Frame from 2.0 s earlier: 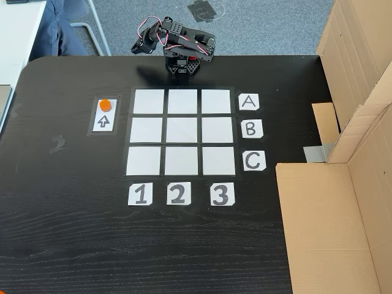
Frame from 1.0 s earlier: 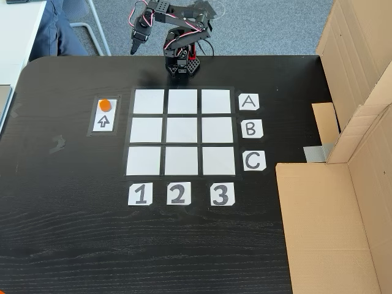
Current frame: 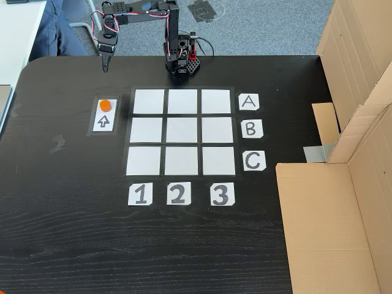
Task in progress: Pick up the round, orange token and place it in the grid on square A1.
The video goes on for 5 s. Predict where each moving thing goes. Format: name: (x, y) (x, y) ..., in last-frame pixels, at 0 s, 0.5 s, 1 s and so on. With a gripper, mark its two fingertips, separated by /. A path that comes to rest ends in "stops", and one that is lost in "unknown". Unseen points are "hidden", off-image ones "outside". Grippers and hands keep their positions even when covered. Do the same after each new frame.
round orange token: (105, 105) (105, 105) (105, 105) (105, 105) (105, 105) (105, 106) (103, 104) (96, 96) (86, 71) (115, 66) (136, 71)
gripper: (109, 62)/(107, 71) (103, 79)/(101, 89) (101, 89)/(100, 101) (102, 98)/(102, 110) (105, 103)/(106, 115) (106, 104)/(107, 115) (107, 104)/(107, 110) (100, 98)/(100, 104) (90, 70)/(88, 75) (121, 63)/(121, 68) (140, 70)/(141, 76)

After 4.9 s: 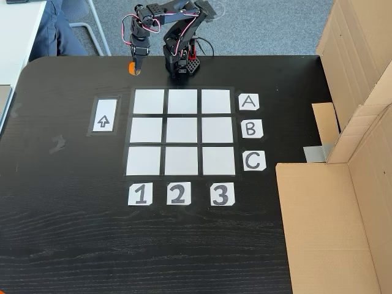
round orange token: (134, 69) (146, 81) (147, 89) (147, 92) (148, 95) stops
gripper: (135, 67)/(136, 73) (146, 79)/(149, 84) (147, 87)/(151, 93) (146, 92)/(150, 98) (146, 95)/(150, 100) (147, 95)/(151, 100) (147, 96)/(155, 106) (145, 95)/(153, 106) (120, 86)/(125, 98) (100, 44)/(97, 55) (116, 23)/(113, 28)

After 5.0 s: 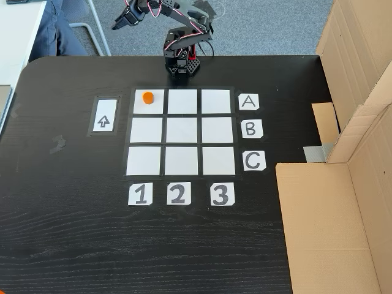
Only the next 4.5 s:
gripper: (116, 23)/(113, 28) (130, 42)/(129, 44) (133, 51)/(133, 52) stops

